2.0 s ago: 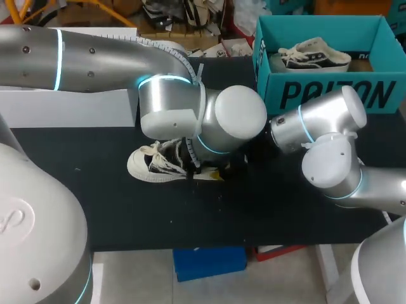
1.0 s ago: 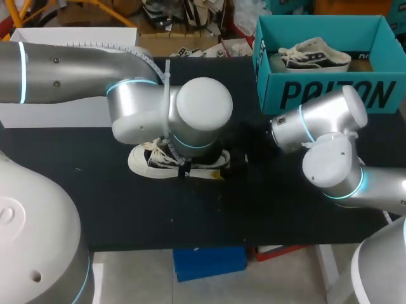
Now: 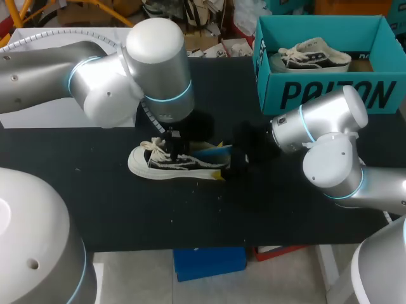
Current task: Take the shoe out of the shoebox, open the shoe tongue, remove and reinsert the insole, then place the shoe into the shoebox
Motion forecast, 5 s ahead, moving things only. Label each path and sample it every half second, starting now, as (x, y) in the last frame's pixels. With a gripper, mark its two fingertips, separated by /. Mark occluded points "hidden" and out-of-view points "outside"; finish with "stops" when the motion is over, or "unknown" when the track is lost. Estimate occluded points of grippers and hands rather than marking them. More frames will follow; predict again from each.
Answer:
blue and white insole: (190, 155) (192, 156) (194, 156) (196, 157) (196, 157) (196, 157) (196, 157) (198, 154) (202, 143) (207, 132) (207, 130)
robot's left gripper: (187, 154)/(187, 154) (194, 156)/(193, 158) (201, 150)/(197, 166) (210, 148)/(206, 163) (219, 148)/(215, 162) (221, 150)/(217, 163) (218, 158)/(217, 160) (215, 152)/(215, 153) (211, 145)/(210, 146) (213, 122)/(212, 124) (209, 119)/(209, 120)

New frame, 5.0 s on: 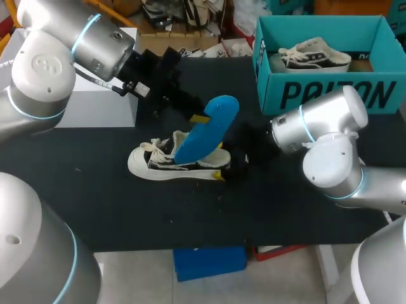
blue and white insole: (207, 130) (214, 118) (220, 101) (225, 83) (228, 72) stops
robot's left gripper: (209, 119)/(209, 120) (211, 99)/(210, 100) (212, 68)/(211, 69) (212, 42)/(211, 43) (211, 49)/(210, 50) stops
robot's right gripper: (212, 176)/(213, 156) (212, 176)/(213, 156) (211, 176)/(213, 156) (212, 176)/(213, 156) (212, 176)/(213, 156) (214, 174)/(215, 150) (210, 170)/(211, 147) (207, 173)/(209, 149) (205, 171)/(207, 147) (201, 170)/(203, 147) (201, 172)/(201, 146)

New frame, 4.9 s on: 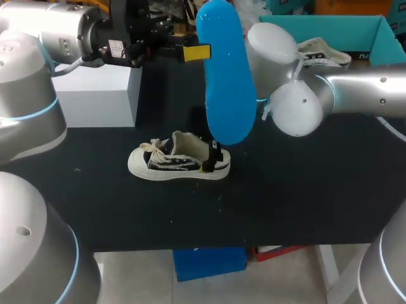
robot's right gripper: (200, 172)/(201, 146) (205, 174)/(206, 148) (208, 178)/(210, 153) (210, 180)/(213, 155) (210, 182)/(213, 156) (218, 174)/(218, 149) (216, 155)/(215, 132) (198, 150)/(197, 126) (192, 156)/(193, 133) (190, 161)/(193, 138) (190, 151)/(190, 141)

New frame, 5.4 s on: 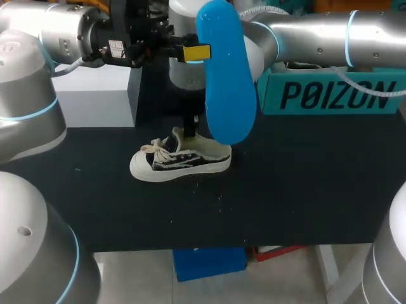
black and white canvas shoe: (180, 156) (177, 158) (177, 157) (188, 143) (199, 129) (209, 123) (213, 123) (207, 133) (206, 139) (209, 144) (210, 145)
robot's right gripper: (187, 141)/(187, 141) (183, 143)/(182, 143) (183, 143)/(183, 143) (184, 138)/(184, 138) (202, 118)/(203, 117) (213, 105)/(214, 105) (217, 112)/(218, 111) (210, 125)/(211, 124) (209, 130)/(210, 130) (213, 138)/(215, 138) (203, 126)/(227, 131)

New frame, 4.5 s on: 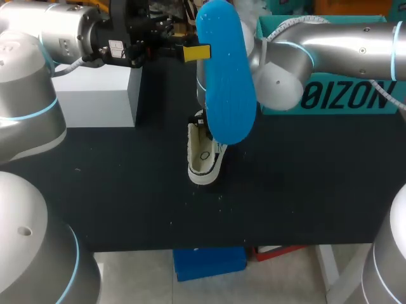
blue and white insole: (226, 73) (226, 73) (226, 73) (226, 73) (226, 73) (226, 73) (220, 86) (214, 107) (208, 147) (199, 172) (196, 175)
robot's left gripper: (210, 49)/(209, 50) (210, 49)/(209, 50) (210, 49)/(209, 50) (210, 49)/(209, 50) (210, 49)/(209, 50) (210, 49)/(209, 50) (206, 75)/(205, 77) (203, 82)/(202, 85) (195, 163)/(194, 165) (185, 187)/(184, 189) (180, 204)/(179, 205)
robot's right gripper: (213, 138)/(215, 138) (203, 126)/(227, 131) (209, 117)/(236, 128) (220, 107)/(242, 124) (230, 102)/(244, 120) (236, 100)/(243, 118) stops

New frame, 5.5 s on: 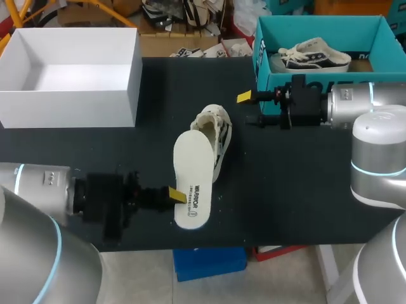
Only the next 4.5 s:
blue and white insole: (193, 178) (196, 178) (197, 167) (199, 150) (200, 133) (202, 128) (204, 124) (206, 120) stops
robot's left gripper: (185, 200)/(185, 201) (189, 199)/(189, 200) (189, 201)/(189, 202) (186, 179)/(185, 180) (191, 154)/(191, 154) (199, 139)/(198, 140) stops
robot's right gripper: (237, 100)/(243, 119) (237, 100)/(243, 119) (237, 100)/(243, 118) (237, 100)/(243, 118) (237, 100)/(243, 119) (237, 100)/(243, 119) (229, 111)/(235, 129) (216, 110)/(223, 128) (206, 108)/(213, 124) (205, 114)/(207, 118)

